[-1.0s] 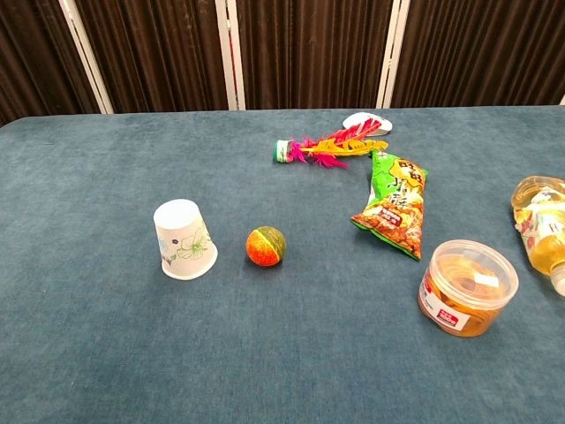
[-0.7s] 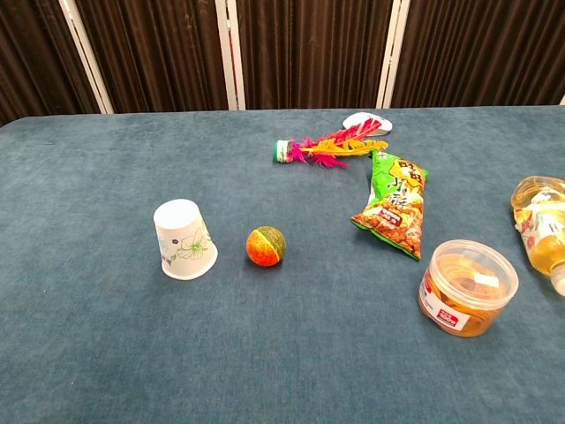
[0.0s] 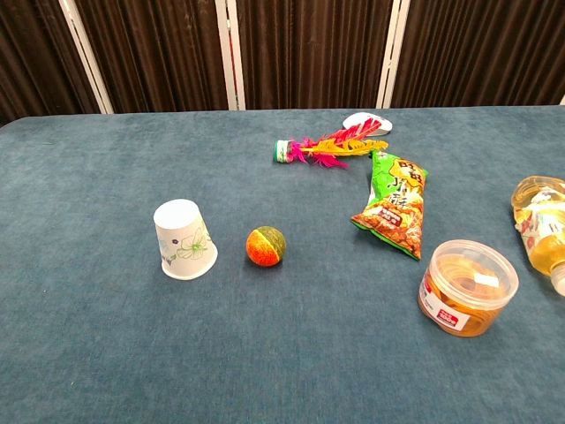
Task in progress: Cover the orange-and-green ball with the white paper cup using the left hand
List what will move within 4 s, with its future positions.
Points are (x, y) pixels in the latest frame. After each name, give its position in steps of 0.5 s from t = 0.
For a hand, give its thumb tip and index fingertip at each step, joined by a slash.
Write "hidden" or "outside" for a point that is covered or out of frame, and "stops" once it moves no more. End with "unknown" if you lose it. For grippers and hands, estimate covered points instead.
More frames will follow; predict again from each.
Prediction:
white paper cup with floral print: (185, 239) (185, 239) (185, 239) (186, 239) (198, 221) (239, 200) (256, 215) (267, 237) (269, 241)
left five-fingered robot hand: outside (96, 235)/(140, 134) (153, 236)/(189, 154) (178, 236)/(205, 176) (192, 215)/(213, 164) (234, 192)/(253, 140) (252, 209)/(270, 156) (242, 230)/(269, 149) (89, 208)/(121, 99)

